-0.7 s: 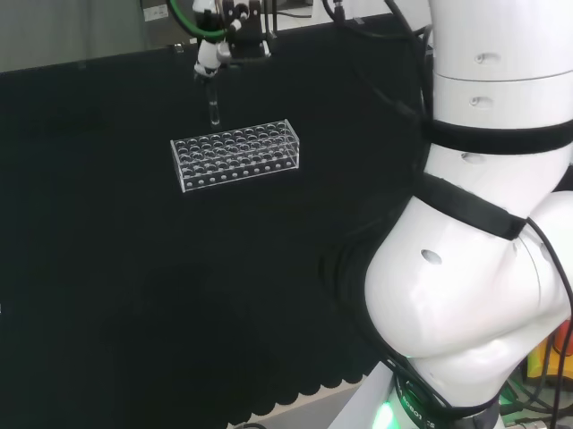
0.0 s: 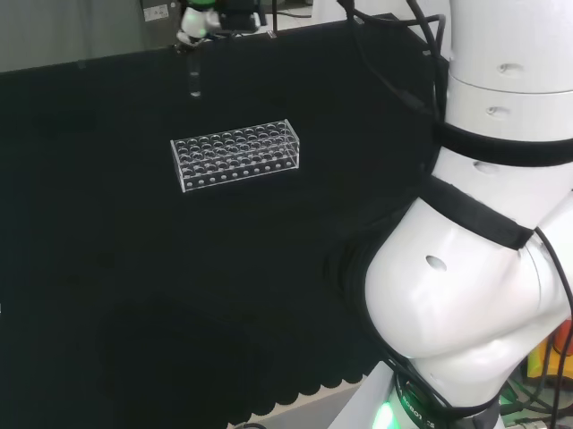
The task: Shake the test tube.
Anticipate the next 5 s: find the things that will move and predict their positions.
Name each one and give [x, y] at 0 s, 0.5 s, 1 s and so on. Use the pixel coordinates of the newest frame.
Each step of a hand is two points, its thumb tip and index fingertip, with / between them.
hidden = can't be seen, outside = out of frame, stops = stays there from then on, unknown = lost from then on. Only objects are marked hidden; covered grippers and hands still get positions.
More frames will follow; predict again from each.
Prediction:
clear glass test tube: [193, 72] [195, 71] [197, 70] [214, 72] [235, 74] [255, 76] [184, 78] [180, 82] [248, 73] [309, 65] [260, 67]
five-fingered robot hand: [185, 51]/[196, 46] [187, 51]/[198, 45] [188, 50]/[199, 45] [205, 51]/[216, 46] [225, 53]/[236, 48] [246, 55]/[257, 49] [175, 56]/[186, 51] [172, 59]/[182, 53] [239, 52]/[251, 47] [298, 44]/[309, 38] [251, 46]/[262, 41]

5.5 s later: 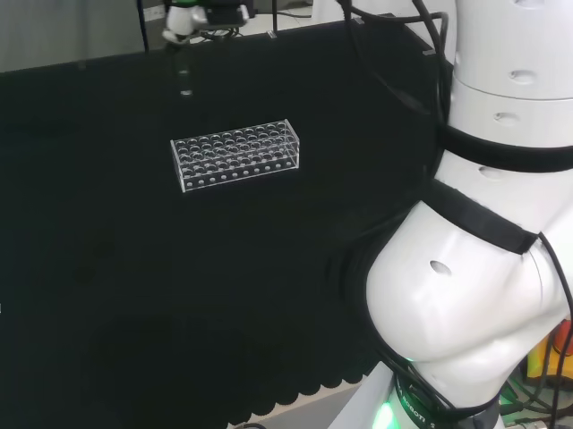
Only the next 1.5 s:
clear glass test tube: [183, 69] [186, 69] [250, 68] [306, 64]
five-fingered robot hand: [175, 48]/[185, 43] [178, 47]/[189, 42] [241, 46]/[252, 41] [296, 43]/[307, 38]

